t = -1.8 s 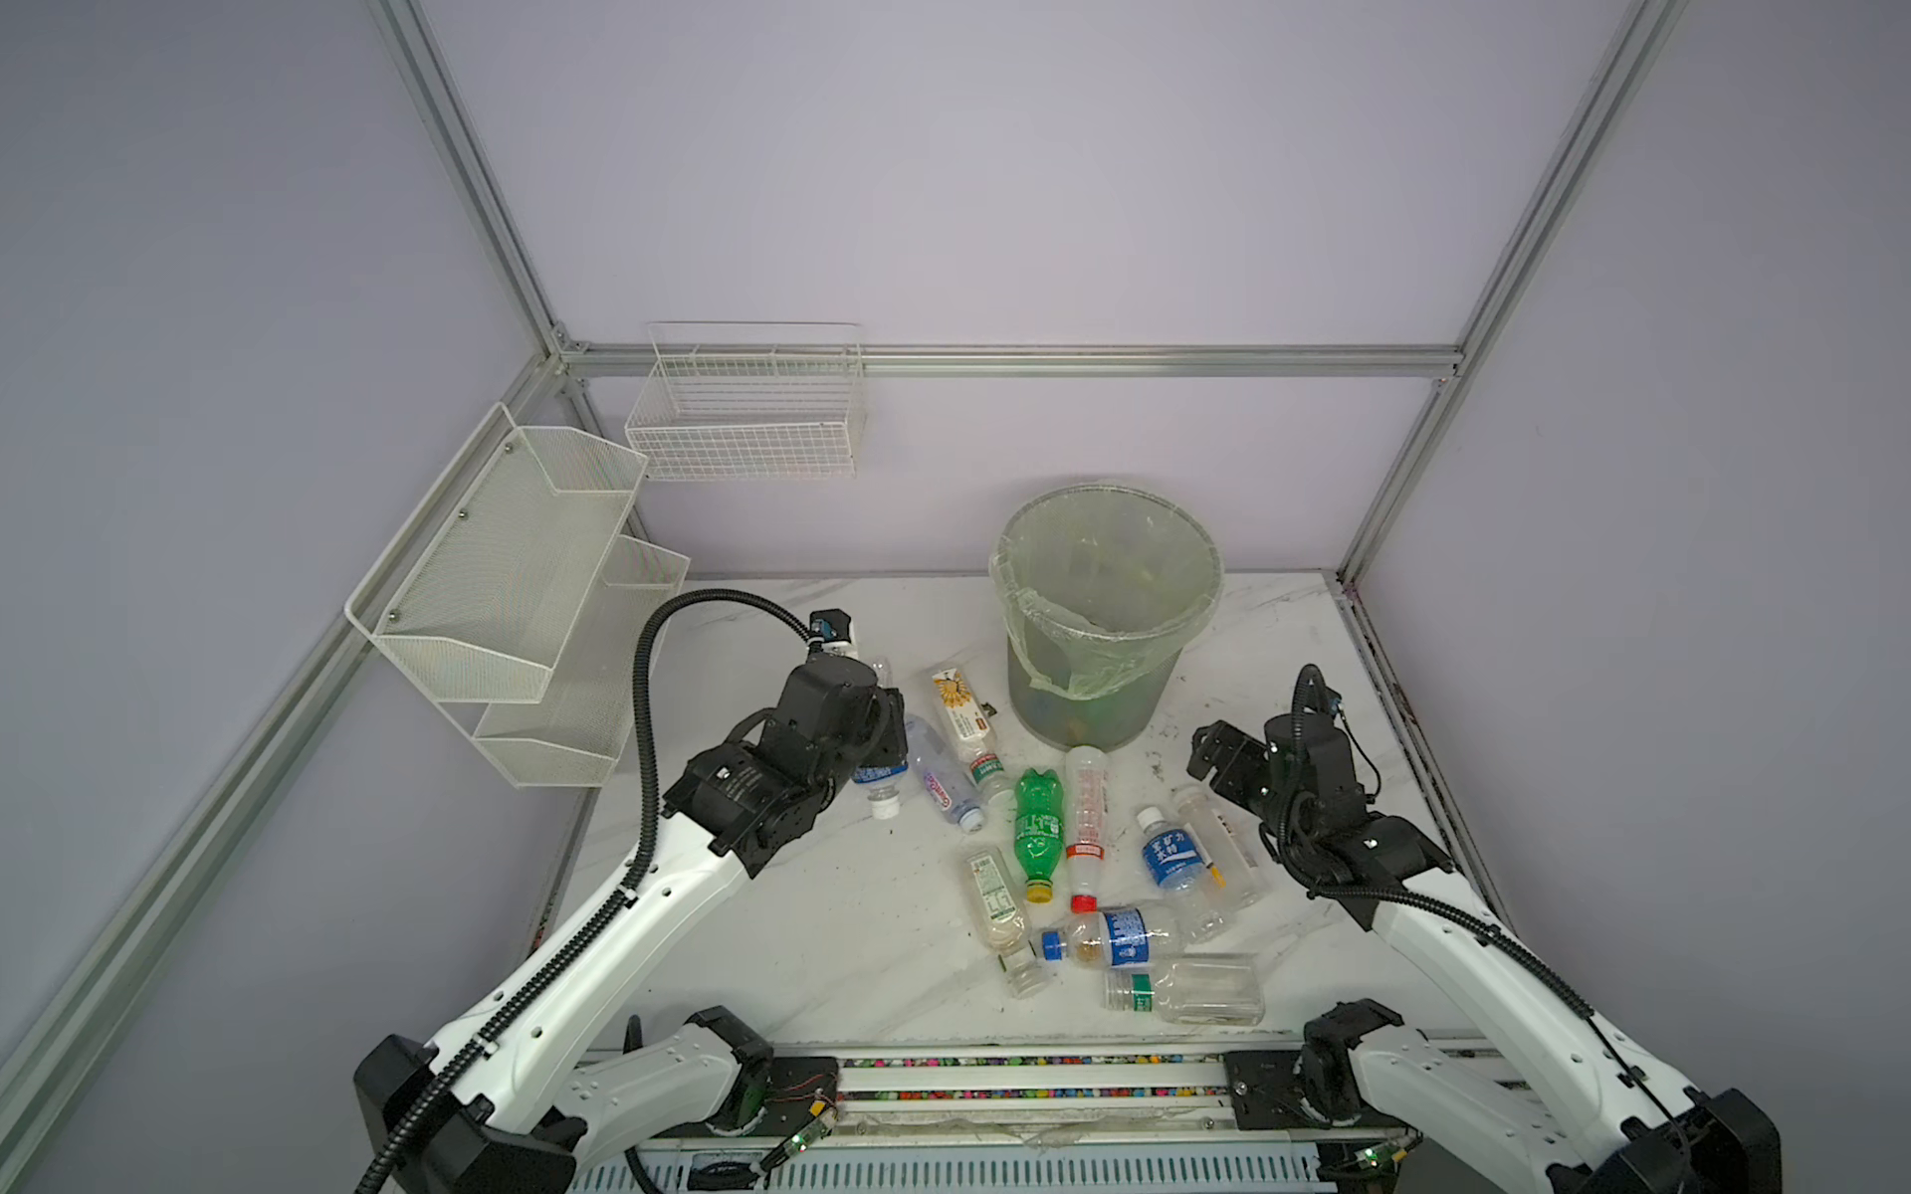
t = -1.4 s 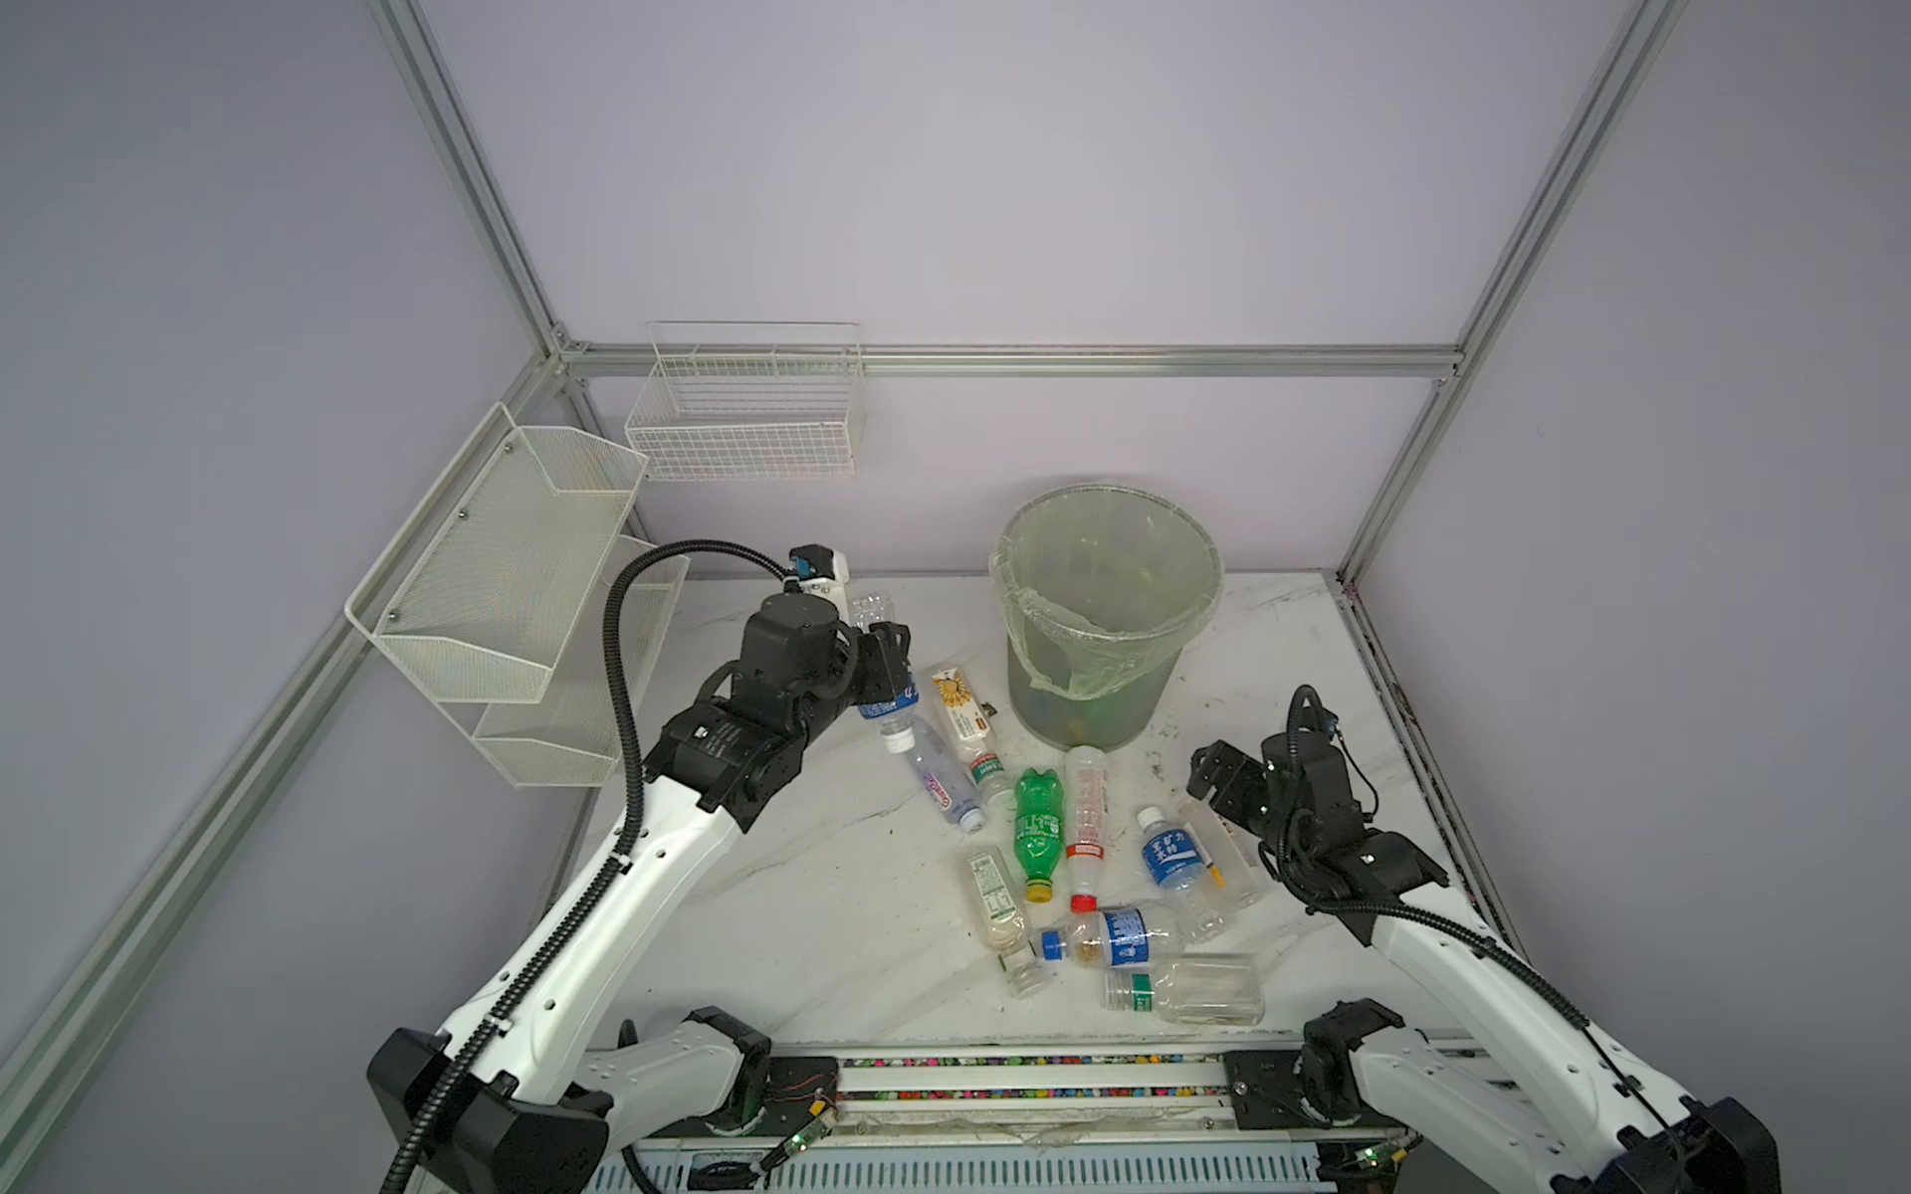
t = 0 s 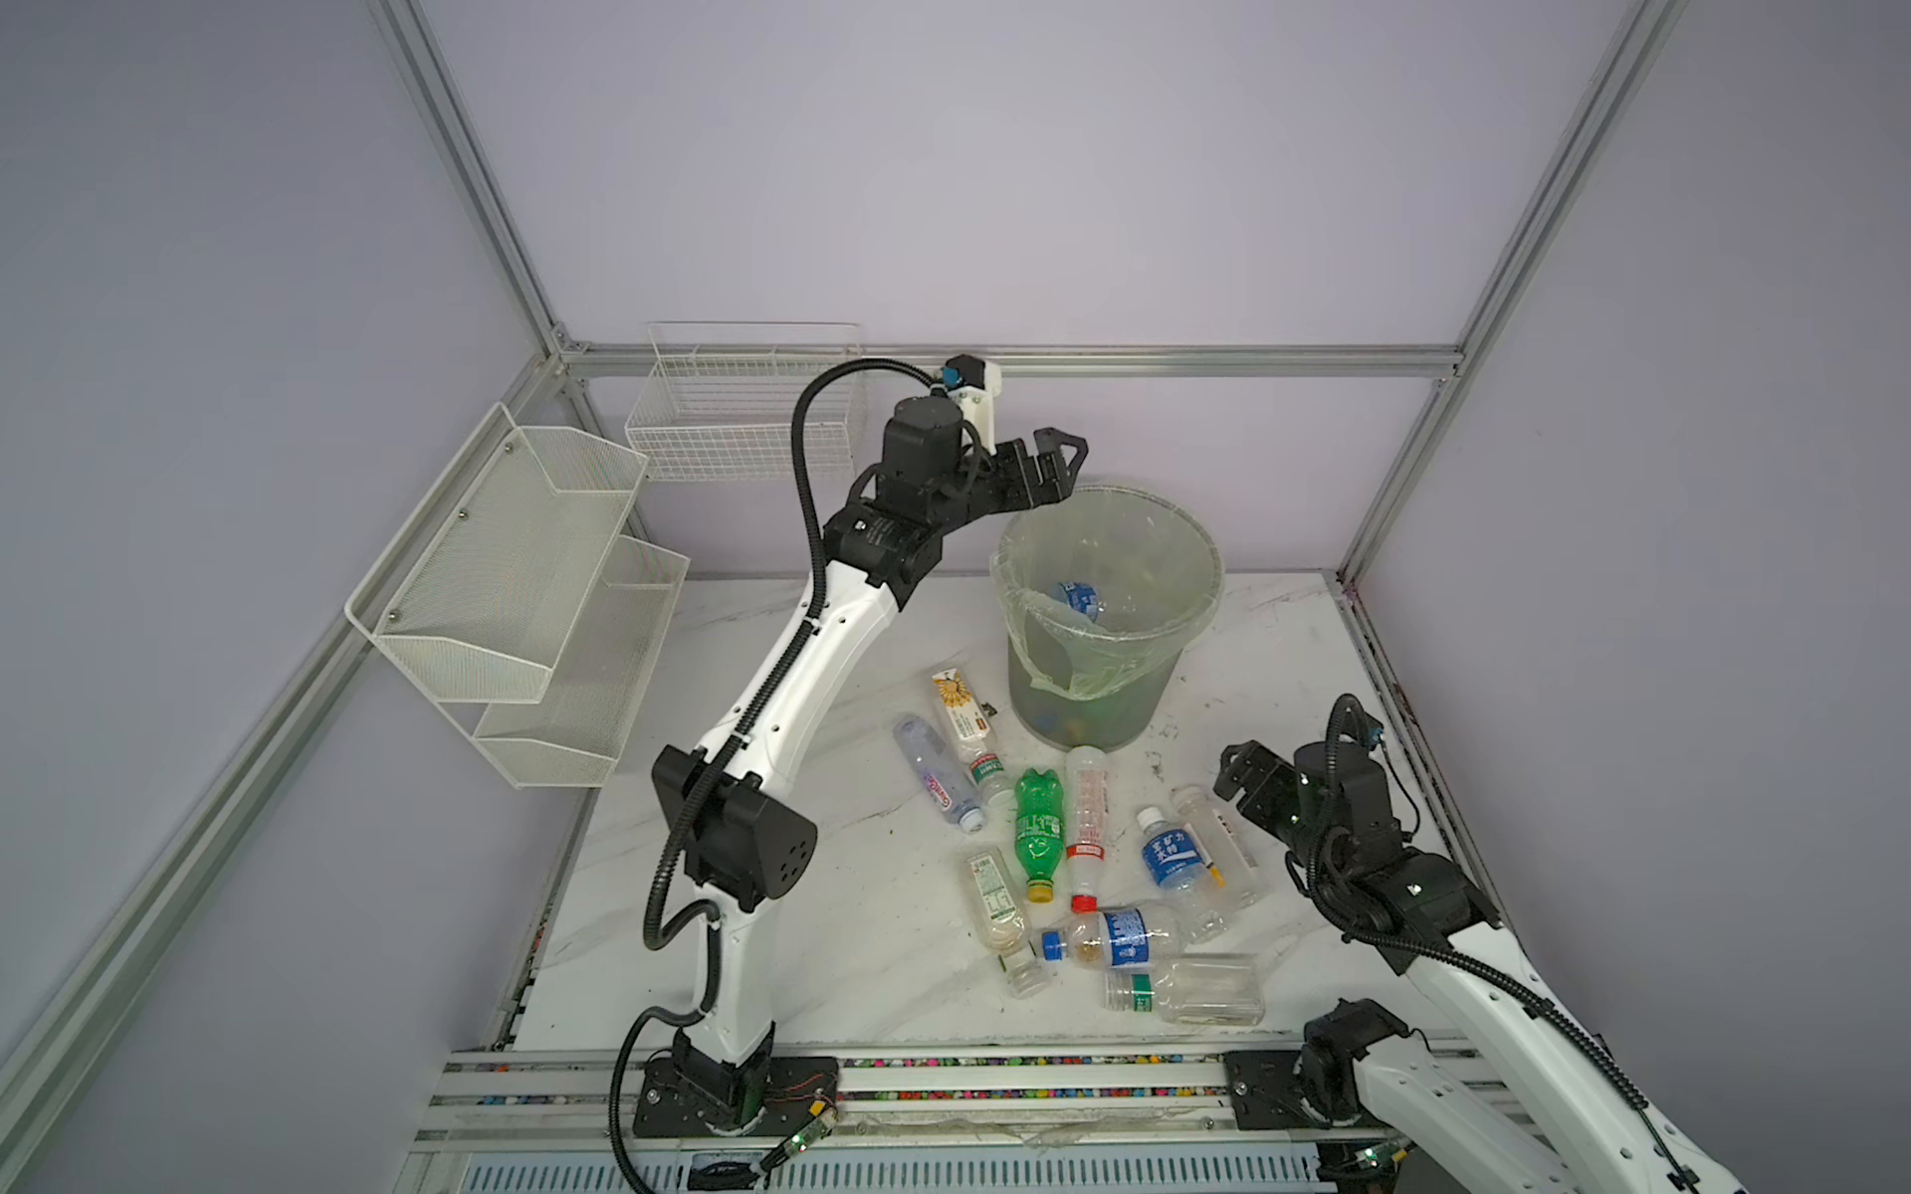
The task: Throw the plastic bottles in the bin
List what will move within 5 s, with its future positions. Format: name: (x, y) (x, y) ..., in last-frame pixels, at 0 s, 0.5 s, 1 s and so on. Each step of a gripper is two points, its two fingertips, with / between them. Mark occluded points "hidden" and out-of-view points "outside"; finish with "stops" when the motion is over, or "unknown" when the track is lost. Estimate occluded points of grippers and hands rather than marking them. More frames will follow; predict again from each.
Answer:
blue-label bottle with white cap: (1179, 872) (1179, 872) (1179, 872) (1179, 872) (1179, 872) (1176, 878) (1171, 878) (1158, 863) (1154, 824) (1167, 798) (1202, 766)
robot's left gripper: (1020, 454)/(1087, 442) (874, 478)/(955, 472) (816, 645)/(893, 632) (789, 694)/(861, 673) (776, 716)/(848, 692) (782, 719)/(852, 695) stops
robot's right gripper: (1226, 751)/(1291, 793) (1215, 756)/(1283, 796) (1209, 760)/(1278, 800) (1198, 779)/(1267, 817) (1148, 812)/(1219, 838) (1135, 852)/(1207, 868) (1136, 857)/(1202, 870) (1129, 843)/(1184, 853) (1120, 801)/(1172, 812) (1135, 774)/(1187, 789) (1179, 746)/(1229, 768)

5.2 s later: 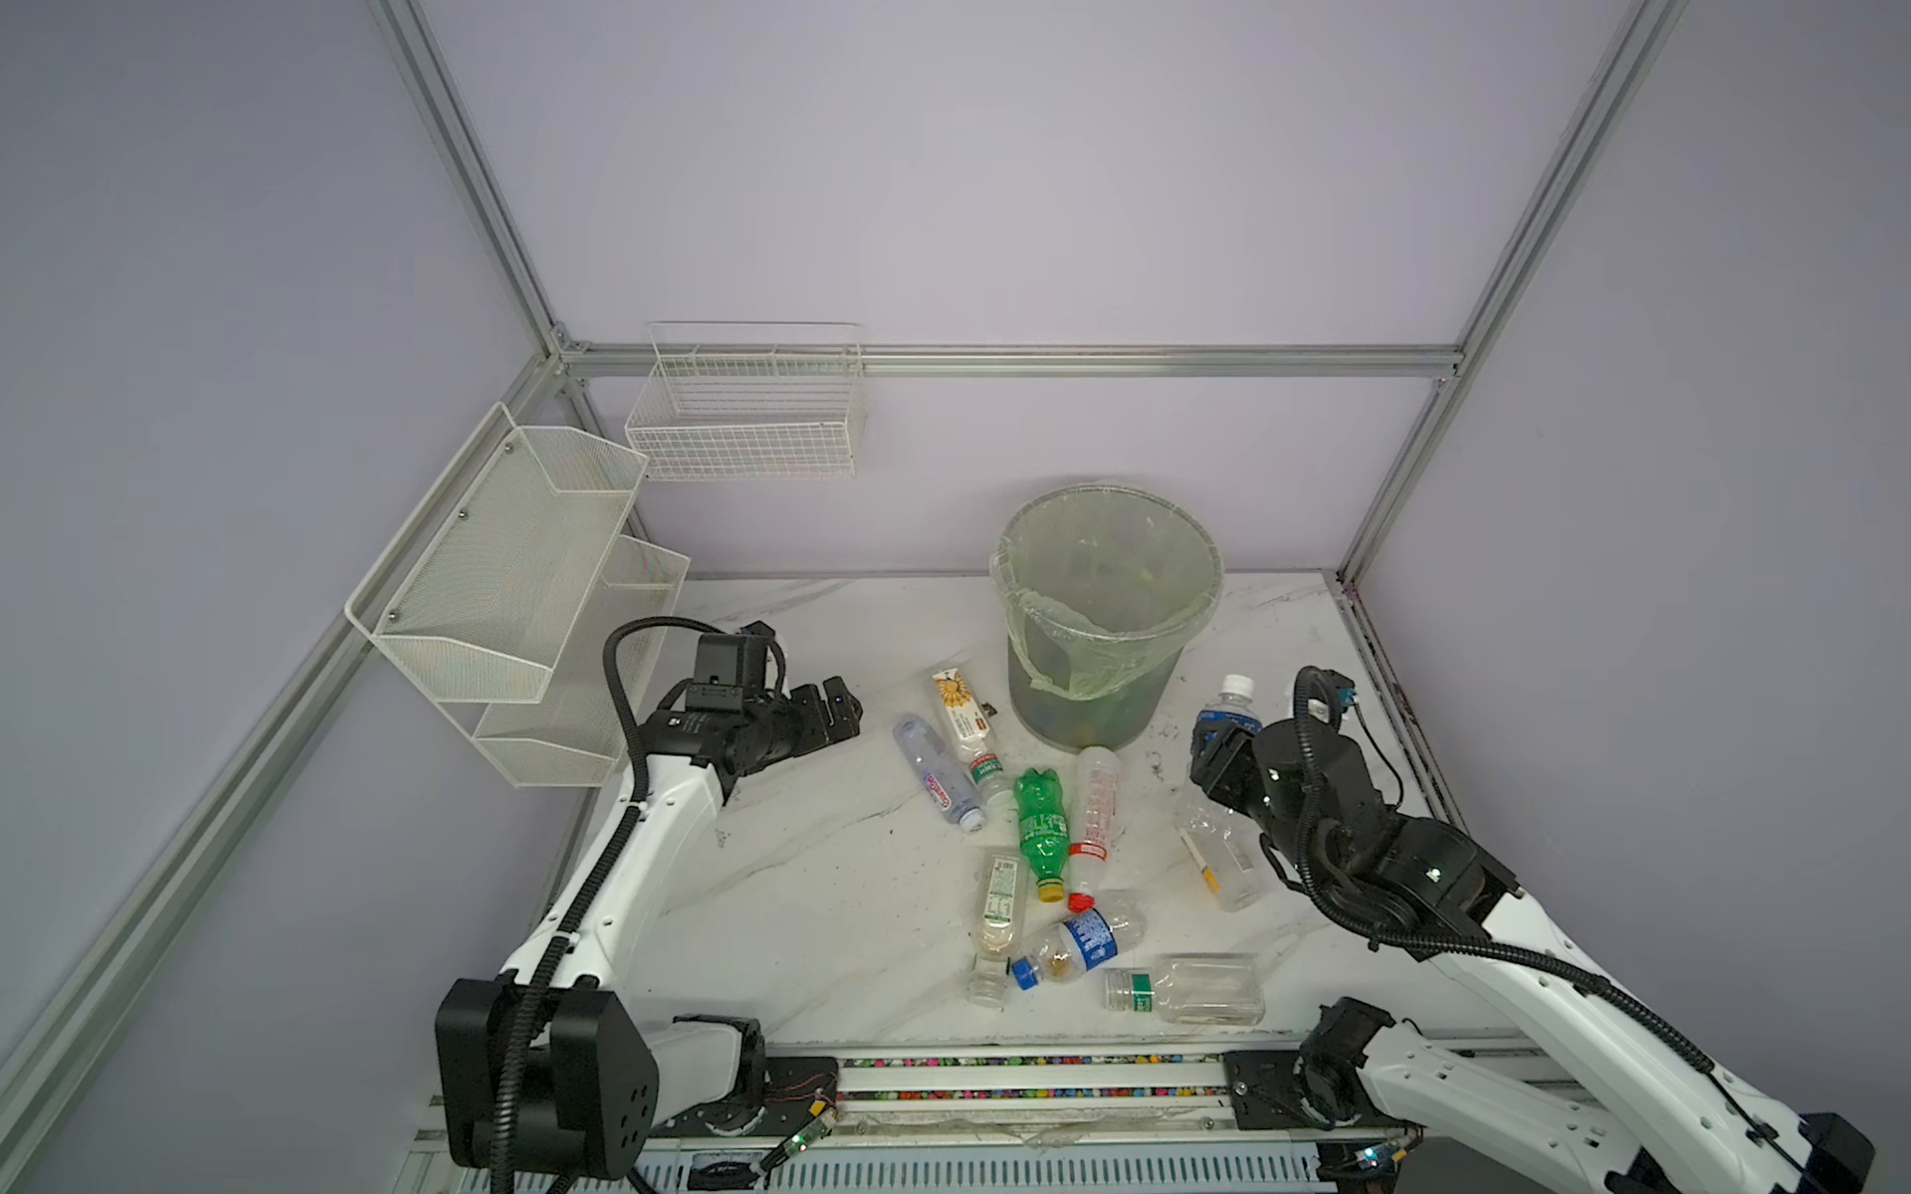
blue-label bottle with white cap: (1218, 749) (1249, 722) (1268, 703) (1208, 675) (1115, 675) (897, 930) (829, 924) (823, 847) (844, 785) (857, 764) (857, 766)
robot's left gripper: (792, 733)/(859, 708) (790, 737)/(858, 711) (790, 737)/(858, 711) (787, 737)/(855, 711) (780, 738)/(849, 711) (778, 738)/(848, 710) (778, 741)/(847, 713) (757, 782)/(825, 740) (737, 854)/(790, 787) (798, 758)/(846, 701) (831, 771)/(886, 726)
robot's right gripper: (1198, 728)/(1246, 751) (1231, 694)/(1278, 715) (1247, 677)/(1293, 697) (1204, 640)/(1253, 657) (1077, 435)/(1161, 469) (1136, 547)/(1223, 572) (1143, 660)/(1224, 682) (1159, 703)/(1235, 728) (1164, 714)/(1240, 740) stops

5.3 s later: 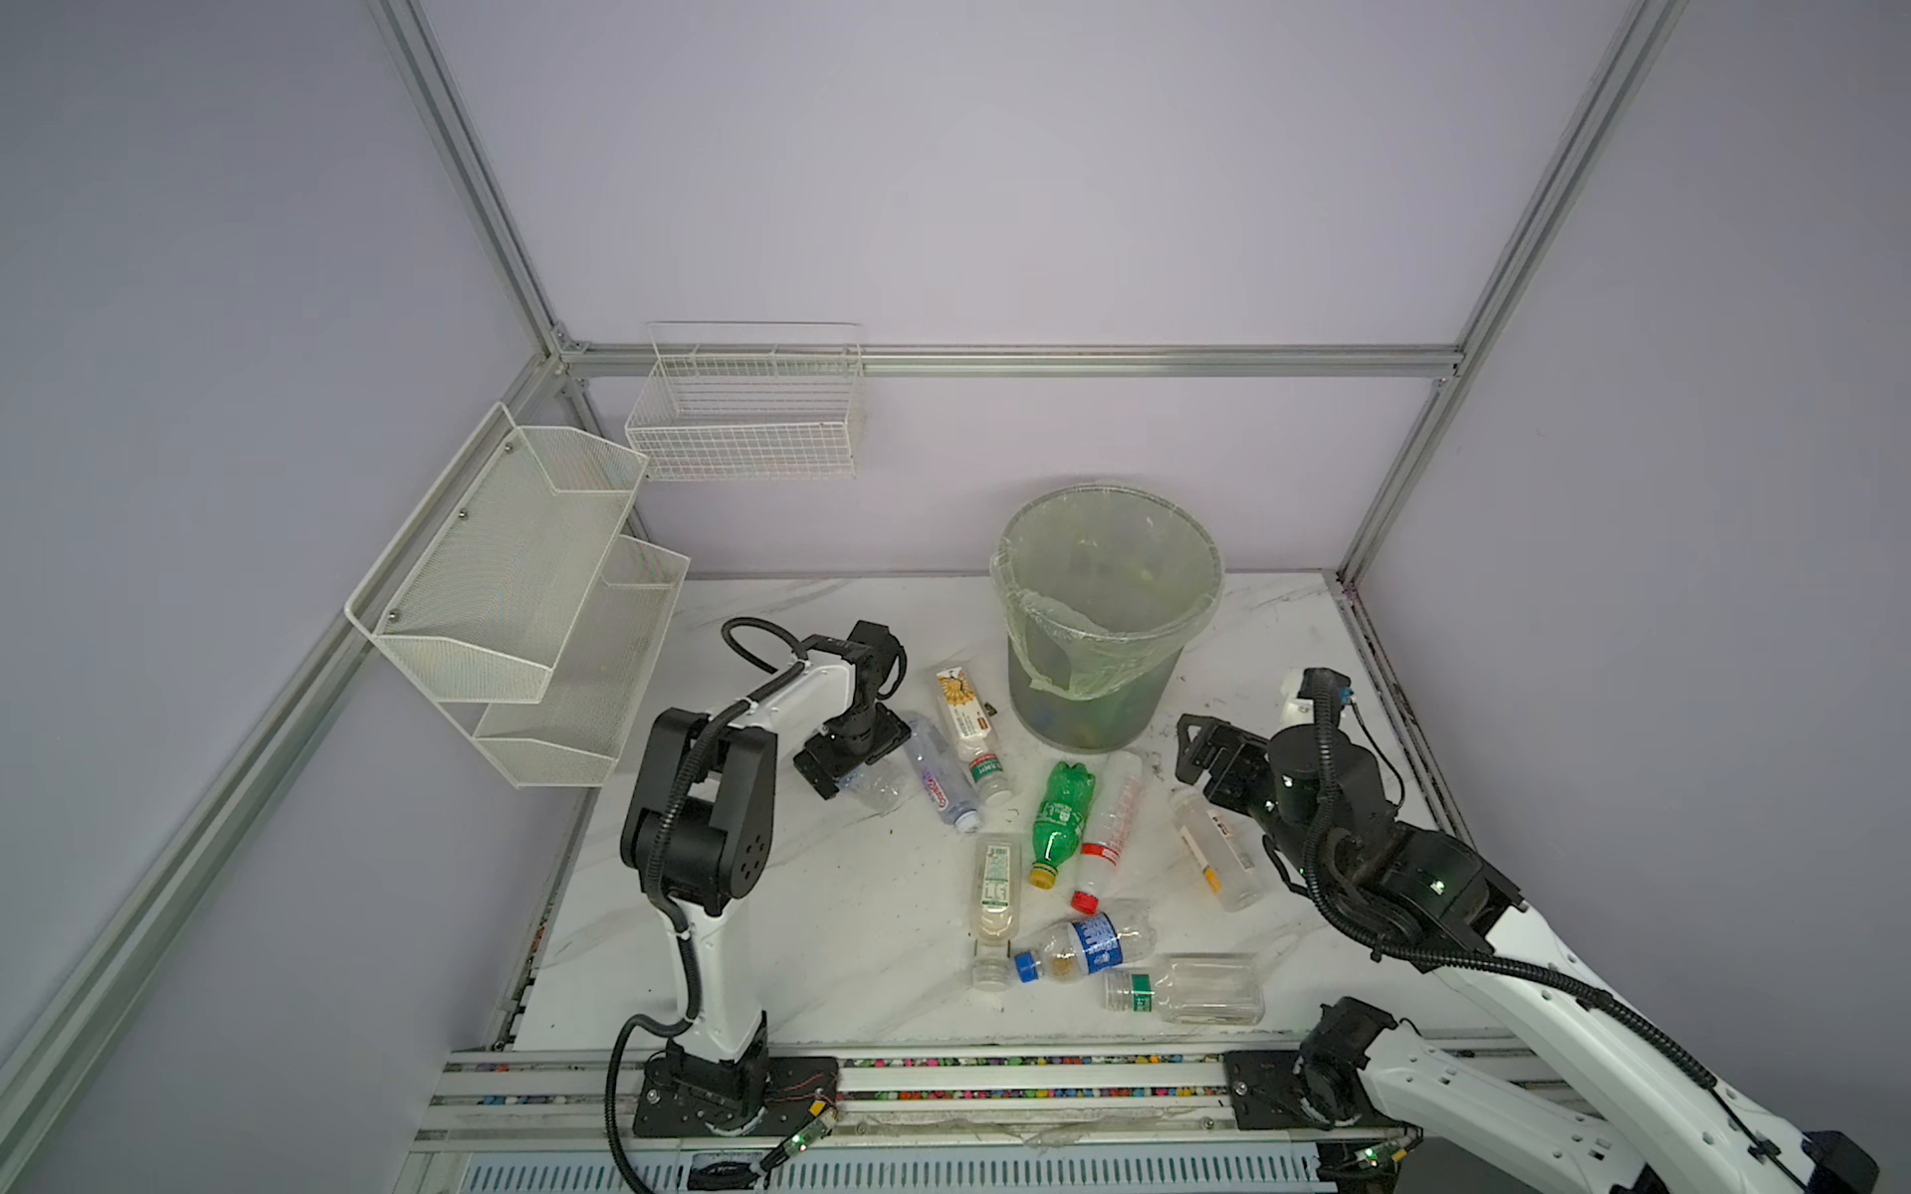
blue-label bottle with white cap: (854, 767) (851, 767) (827, 731) (832, 697) (856, 652) (917, 607) (1051, 613) hidden (1090, 597) stops
robot's left gripper: (831, 793)/(885, 753) (832, 799)/(864, 776) (808, 765)/(845, 743) (822, 717)/(861, 706) (871, 678)/(904, 678) (931, 567)/(961, 567) (1065, 489)/(1131, 487) (922, 478)/(1000, 479) (797, 660)/(869, 647) (781, 691)/(850, 671) (775, 694)/(844, 674)
robot's right gripper: (1182, 719)/(1256, 747) (1183, 719)/(1256, 747) (1182, 743)/(1255, 772) (1181, 763)/(1252, 794) (1178, 773)/(1250, 804) (1180, 772)/(1251, 803) (1186, 767)/(1256, 800) (1191, 766)/(1265, 804) (1170, 797)/(1250, 829) stops

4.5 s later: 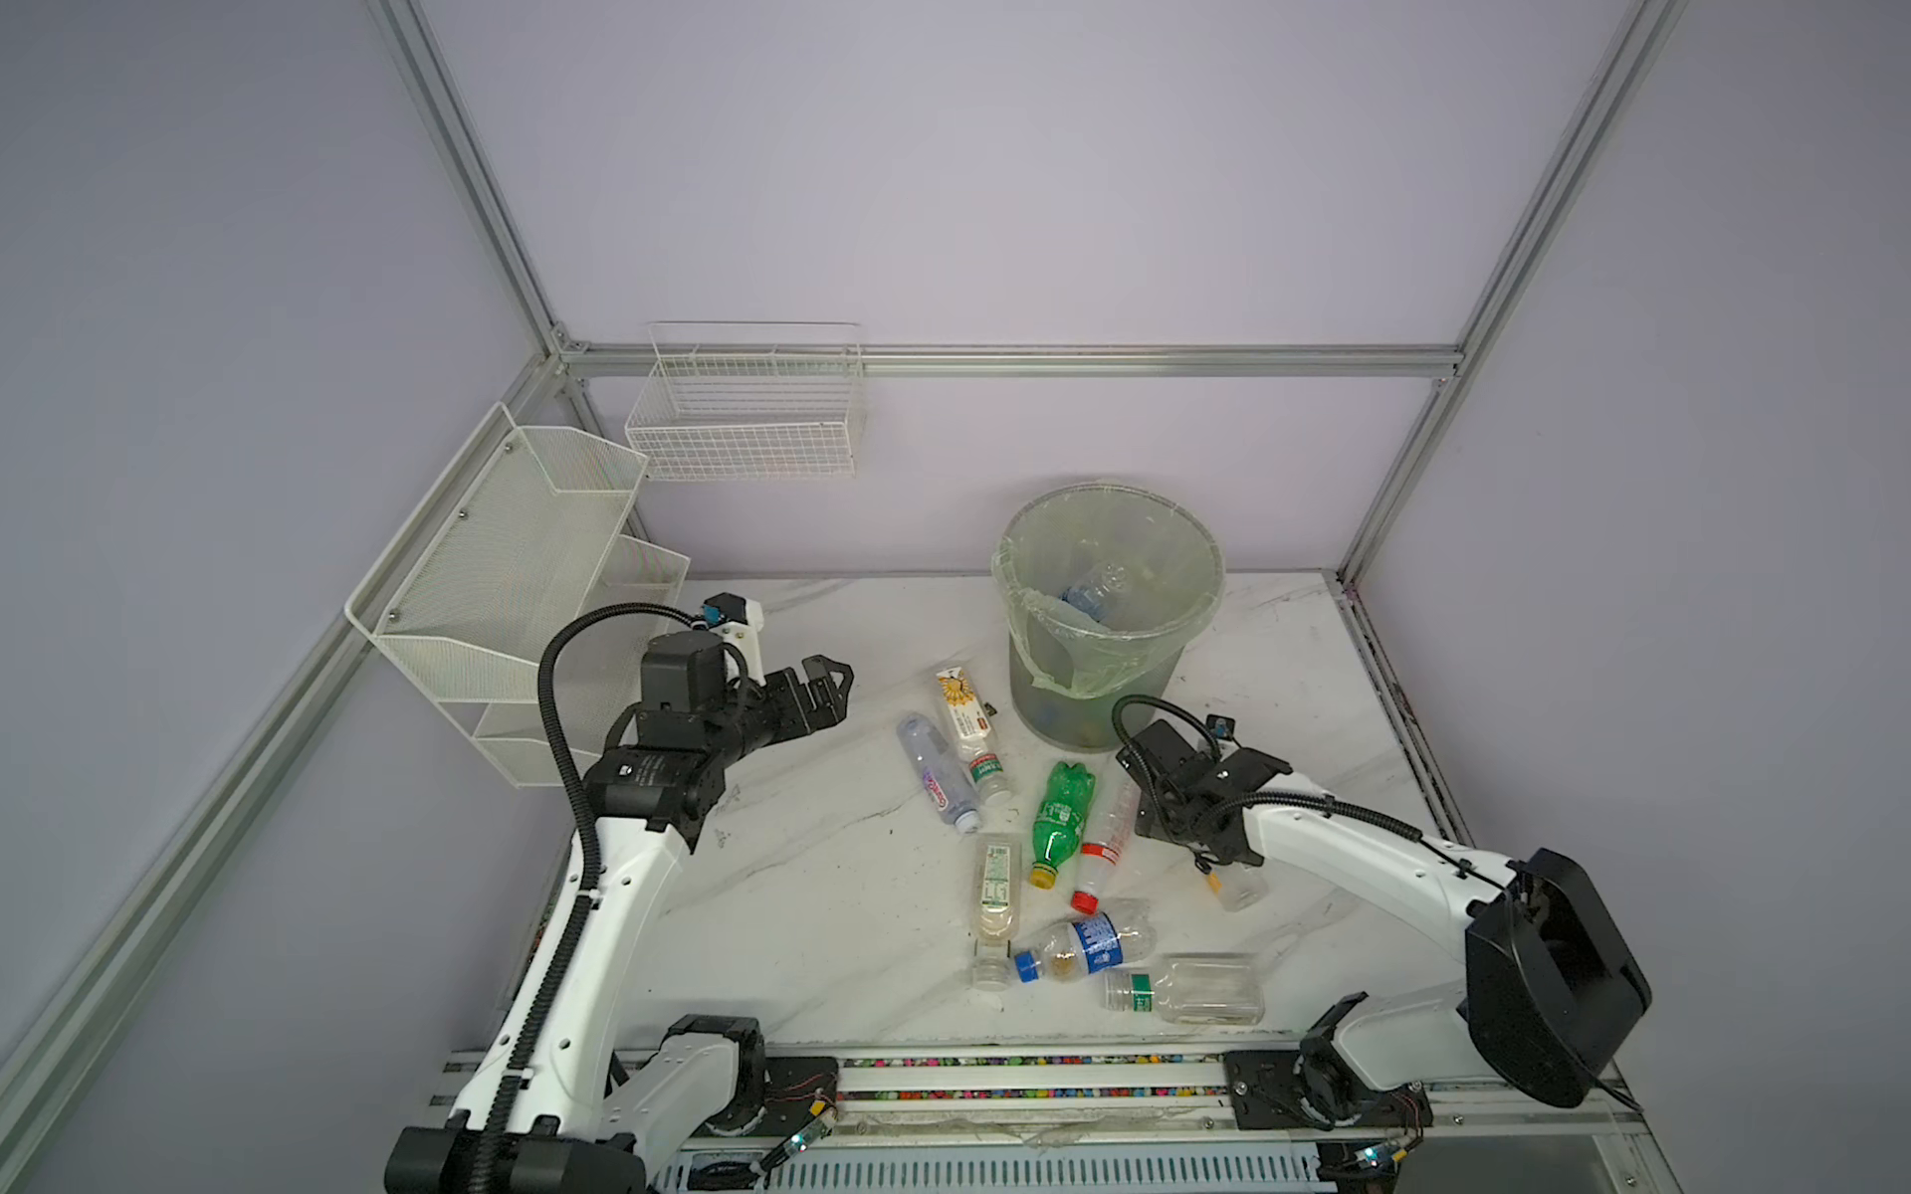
clear bottle with orange patch: (1215, 848) (1215, 848) (1212, 848) (1194, 845) (1189, 832) (1215, 808) (1247, 784) (1278, 765) (1301, 744) (1282, 704) (1140, 586)
robot's left gripper: (781, 691)/(850, 671) (775, 694)/(844, 674) (777, 697)/(846, 676) (777, 697)/(845, 676) (772, 699)/(841, 676) (761, 711)/(831, 685) (736, 715)/(805, 684) (731, 723)/(795, 686) (743, 724)/(800, 685) stops
robot's right gripper: (1163, 810)/(1243, 830) (1170, 808)/(1250, 823) (1168, 837)/(1246, 849) (1171, 843)/(1230, 855) (1176, 829)/(1222, 842) (1193, 795)/(1239, 815) (1220, 763)/(1264, 784) (1251, 738)/(1294, 758) (1277, 720)/(1318, 737) (1258, 690)/(1300, 707) (1133, 487)/(1202, 516)

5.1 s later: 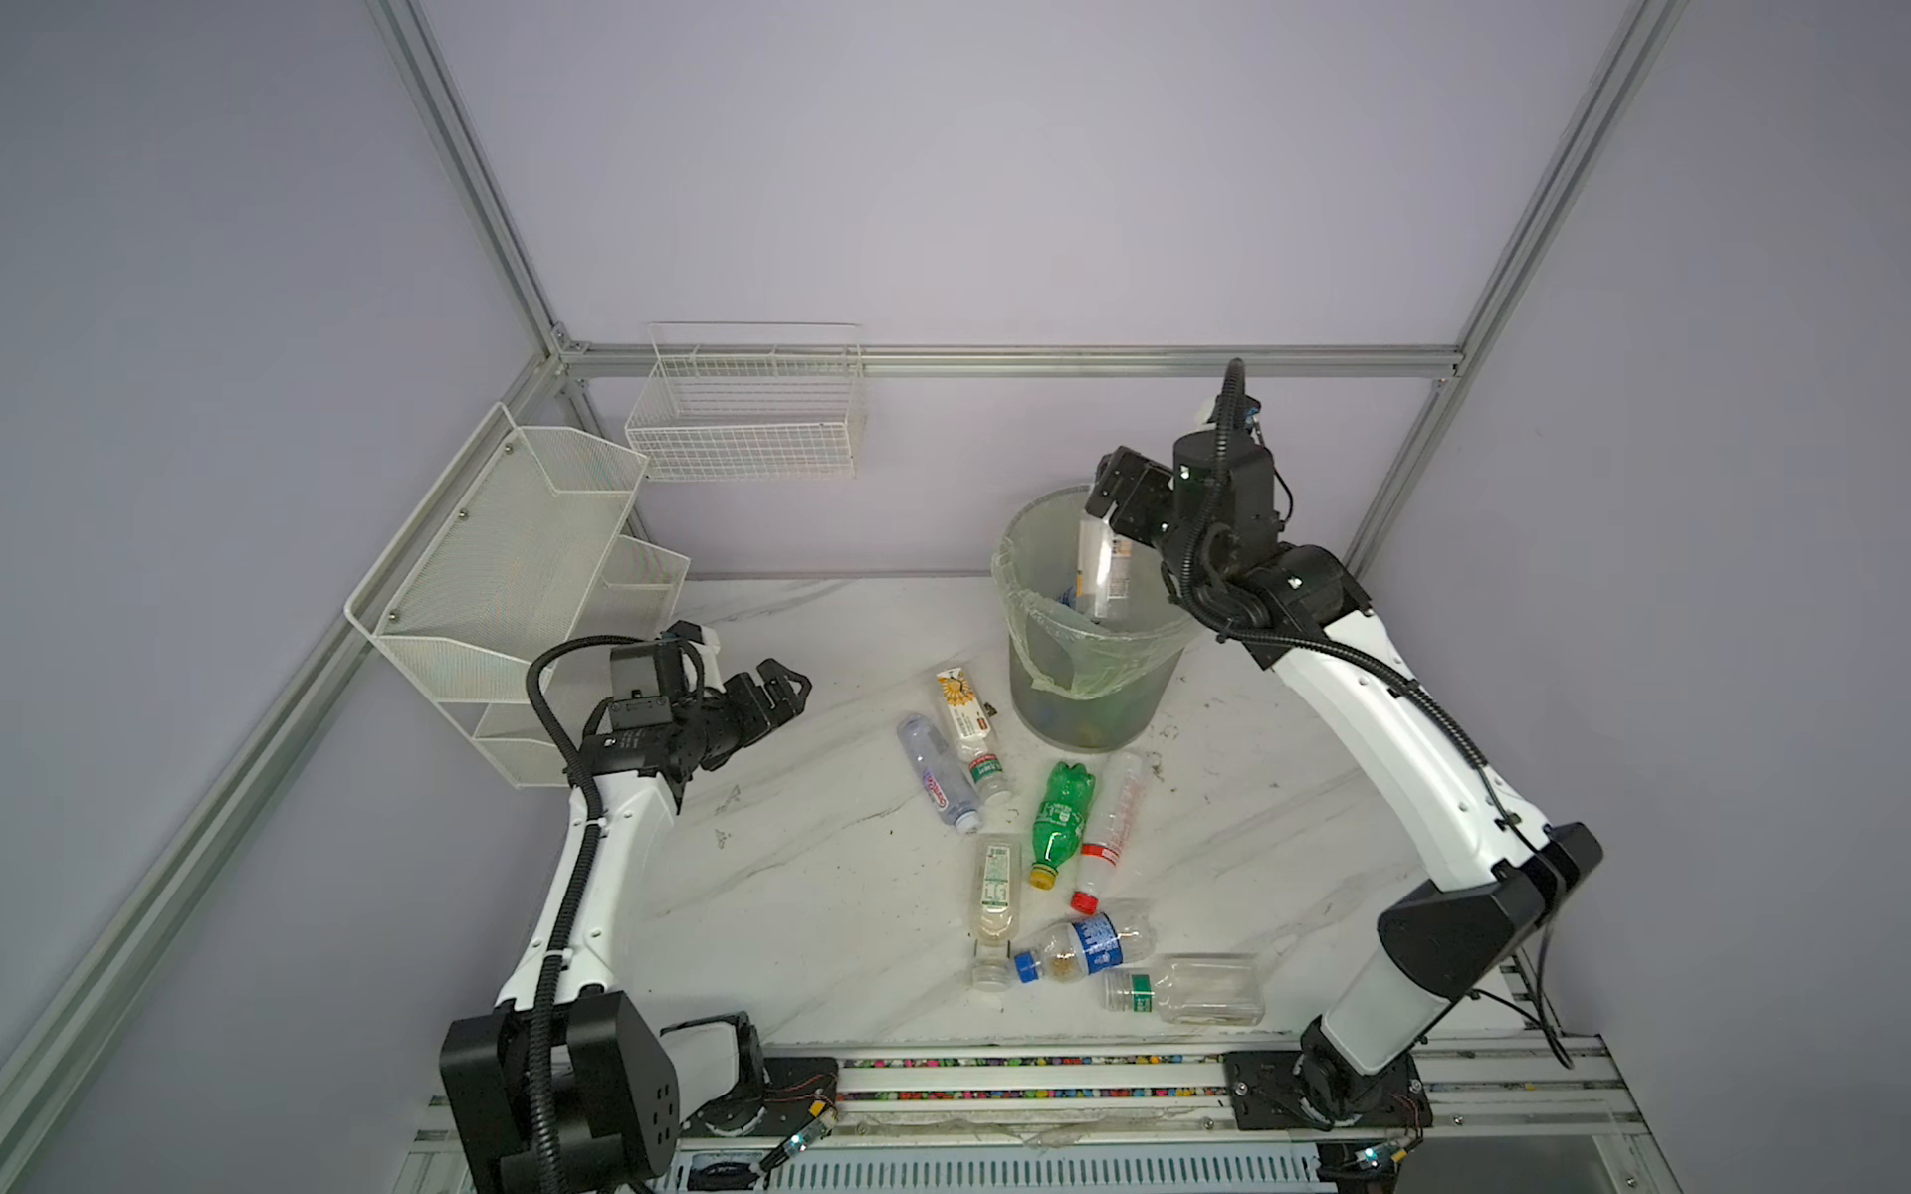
robot's left gripper: (752, 720)/(807, 682) (750, 721)/(806, 683) (745, 725)/(804, 688) (732, 735)/(794, 698) (716, 748)/(782, 710) (731, 751)/(798, 712) (843, 764)/(907, 728) (884, 780)/(944, 746) (894, 787)/(951, 760) stops
robot's right gripper: (1104, 460)/(1180, 494) (1217, 529)/(1295, 568) (1254, 670)/(1328, 713) (1212, 740)/(1287, 777) (1200, 766)/(1273, 803) (1190, 776)/(1263, 808) (1188, 781)/(1257, 812) stops

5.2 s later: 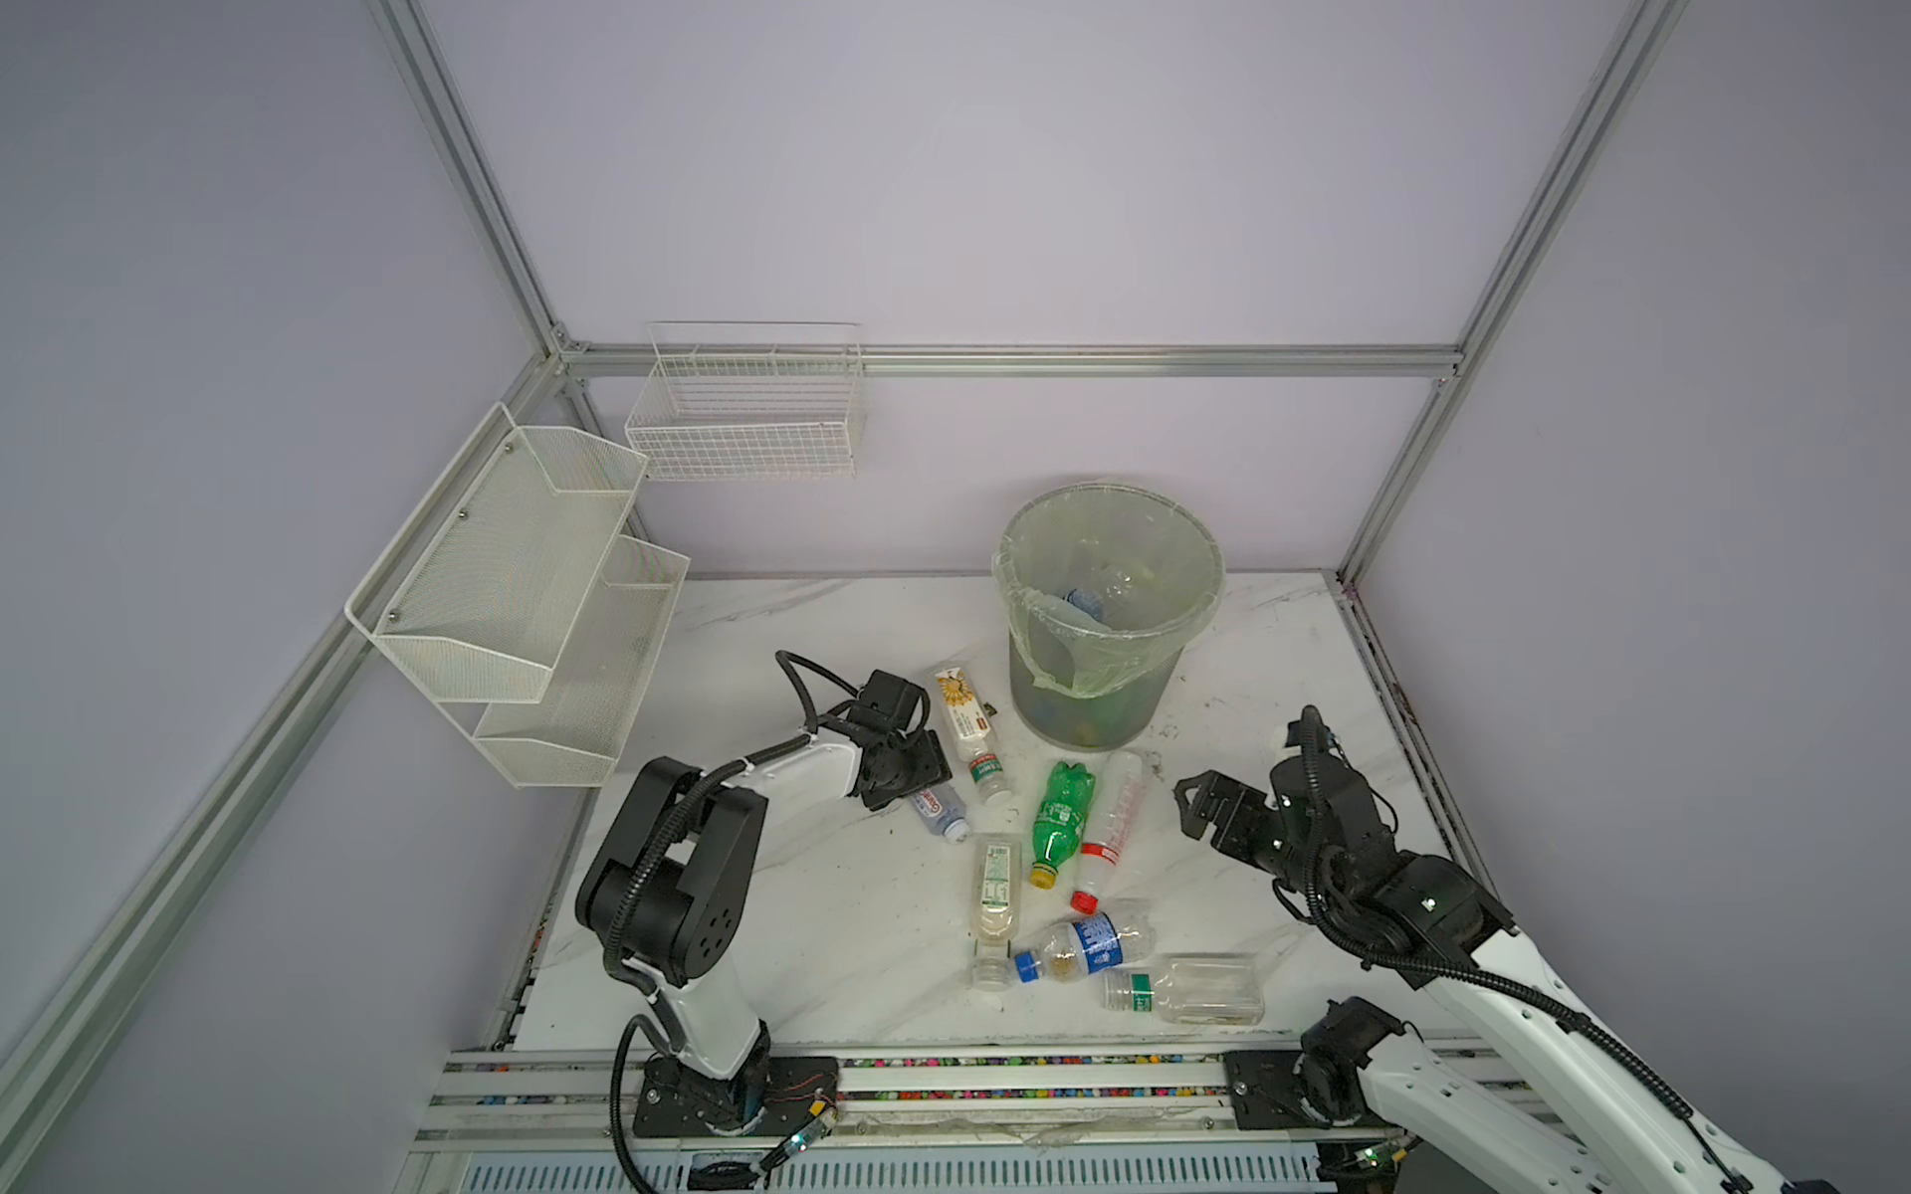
pale blue tinted bottle: (923, 782) (917, 776) (897, 747) (864, 724) (881, 664) (907, 580) (1009, 570) (1102, 597) hidden hidden hidden
robot's left gripper: (900, 786)/(944, 767) (900, 774)/(933, 762) (886, 743)/(918, 729) (848, 725)/(881, 712) (875, 649)/(904, 642) (893, 582)/(915, 582) (1030, 468)/(1061, 468) (1018, 480)/(1082, 473) (874, 531)/(941, 525) (809, 631)/(874, 613) (793, 663)/(853, 637)
robot's right gripper: (1179, 786)/(1247, 816) (1178, 791)/(1246, 821) (1176, 797)/(1245, 828) (1178, 797)/(1247, 830) (1174, 793)/(1242, 827) (1175, 798)/(1244, 832) (1176, 797)/(1244, 831) (1181, 795)/(1248, 828) (1175, 797)/(1242, 830) (1159, 801)/(1225, 835) (1138, 806)/(1200, 839)

